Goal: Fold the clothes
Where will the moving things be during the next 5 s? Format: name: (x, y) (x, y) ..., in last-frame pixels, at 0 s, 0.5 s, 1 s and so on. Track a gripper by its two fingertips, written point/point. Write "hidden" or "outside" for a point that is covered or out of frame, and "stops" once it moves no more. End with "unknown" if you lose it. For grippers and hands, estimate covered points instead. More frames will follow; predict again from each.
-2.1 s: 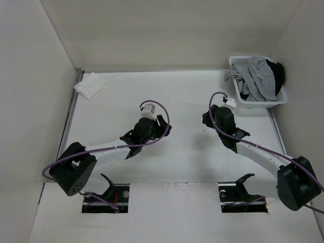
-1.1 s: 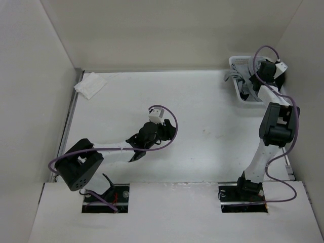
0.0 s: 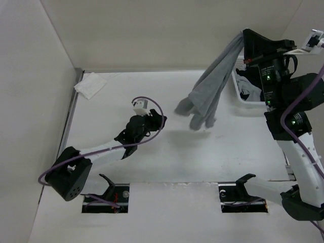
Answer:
grey tank top: (210, 88) (180, 135) (182, 132) (182, 131) (182, 130) (181, 129) (181, 129) (178, 128) (169, 127) (161, 128) (161, 128)
robot's left gripper: (157, 117)/(164, 116) (123, 119)/(128, 115) (141, 133)/(147, 131) (158, 136)/(160, 135) (146, 107)/(151, 105) (145, 147)/(150, 146) (150, 152)/(154, 151) (149, 150)/(151, 150) (123, 129)/(124, 128) (119, 129)/(120, 128) (120, 128)/(121, 127)
robot's right gripper: (247, 28)/(247, 28) (201, 72)/(201, 72) (212, 90)/(216, 93) (211, 123)/(212, 124) (207, 125)/(211, 127) (208, 126)/(208, 126) (206, 128)/(207, 128) (206, 127)/(209, 129) (210, 132)/(214, 134) (201, 132)/(206, 133) (200, 131)/(203, 132)

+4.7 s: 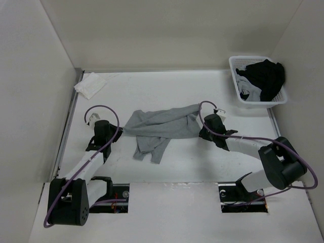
grey tank top: (161, 128) (161, 128) (161, 128) (161, 128) (159, 127) (172, 104) (167, 99) (164, 79) (163, 55) (161, 114) (158, 135)
robot's left gripper: (120, 129)/(121, 128) (120, 126)/(121, 125) (120, 124)/(121, 123) (120, 123)/(121, 122) (123, 114)/(124, 113) (81, 65)/(82, 65) (83, 40)/(84, 39) (104, 31)/(105, 29) (85, 23)/(86, 22) (105, 113)/(106, 112) (110, 140)/(111, 139)
robot's right gripper: (200, 132)/(204, 133) (201, 130)/(204, 131) (201, 131)/(203, 132) (201, 131)/(201, 131) (204, 119)/(204, 119) (273, 65)/(273, 65) (245, 26)/(245, 26) (216, 10)/(216, 10) (244, 11)/(244, 11) (208, 129)/(208, 129) (204, 155)/(204, 155)

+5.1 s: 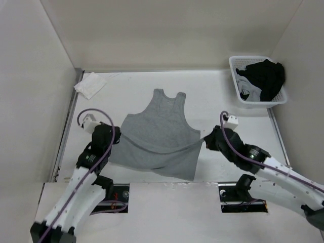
grey tank top: (157, 138) (160, 130) (163, 122) (166, 115) stops
robot's left gripper: (117, 128)/(118, 127) (128, 74)/(130, 72) (118, 123)/(121, 120) (117, 136)/(120, 132) (117, 132)/(119, 129) (117, 135)/(120, 129) (117, 132)/(118, 131) (118, 133)/(118, 132) (118, 133)/(119, 131) (118, 133)/(119, 131) (119, 126)/(119, 125)
robot's right gripper: (205, 137)/(205, 137) (210, 84)/(210, 84) (197, 120)/(197, 120) (199, 137)/(201, 138) (200, 142)/(205, 144) (200, 142)/(205, 145) (200, 144)/(205, 146) (199, 146)/(201, 148) (199, 147)/(200, 147) (197, 145)/(198, 146) (197, 140)/(197, 140)

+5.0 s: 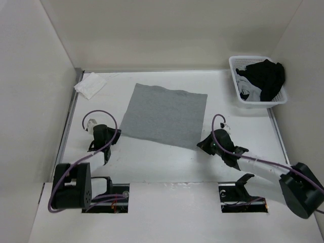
grey tank top: (165, 116) (160, 129) (166, 135) (168, 134) (166, 127) (165, 123) (165, 125) stops
robot's left gripper: (119, 131)/(120, 130) (99, 100)/(100, 100) (115, 107)/(116, 106) (126, 95)/(127, 94) (122, 98)/(123, 97) (117, 112)/(118, 111) (118, 130)/(119, 128) (139, 121)/(141, 120) (156, 134)/(158, 133) (152, 130)/(154, 129) (151, 129)/(153, 128)
robot's right gripper: (198, 144)/(198, 144) (220, 121)/(220, 121) (216, 115)/(216, 115) (205, 100)/(205, 100) (207, 99)/(207, 99) (208, 121)/(208, 121) (205, 138)/(205, 138) (197, 132)/(197, 132) (183, 139)/(183, 139) (202, 124)/(205, 126) (203, 129)/(207, 132)

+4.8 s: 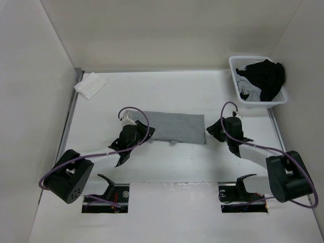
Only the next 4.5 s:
grey tank top: (164, 127) (164, 127) (173, 128) (167, 128) (161, 127) stops
robot's left gripper: (152, 130)/(154, 128) (151, 129)/(153, 128) (151, 129)/(153, 127) (145, 122)/(147, 120) (130, 120)/(131, 118) (149, 126)/(151, 124) (150, 133)/(153, 132) (142, 127)/(146, 125) (121, 131)/(129, 125) (113, 130)/(120, 125)
robot's right gripper: (207, 128)/(211, 132) (203, 131)/(203, 131) (213, 126)/(213, 126) (188, 113)/(188, 113) (148, 116)/(150, 116) (161, 113)/(161, 113) (161, 114)/(161, 114) (161, 105)/(162, 106) (186, 112)/(191, 114) (204, 119)/(210, 121)

